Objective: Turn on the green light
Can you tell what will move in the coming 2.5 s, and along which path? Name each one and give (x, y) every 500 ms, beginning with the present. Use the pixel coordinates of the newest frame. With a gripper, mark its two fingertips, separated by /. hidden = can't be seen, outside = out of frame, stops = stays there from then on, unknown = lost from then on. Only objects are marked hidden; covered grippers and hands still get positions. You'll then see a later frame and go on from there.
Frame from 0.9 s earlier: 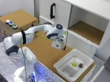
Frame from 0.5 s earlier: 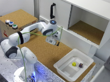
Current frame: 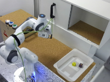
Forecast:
gripper: (47, 35)/(41, 34) (37, 30)/(30, 31) (27, 27)/(20, 28) (21, 22)/(14, 24) (17, 21)/(10, 23) (14, 21)/(12, 22)

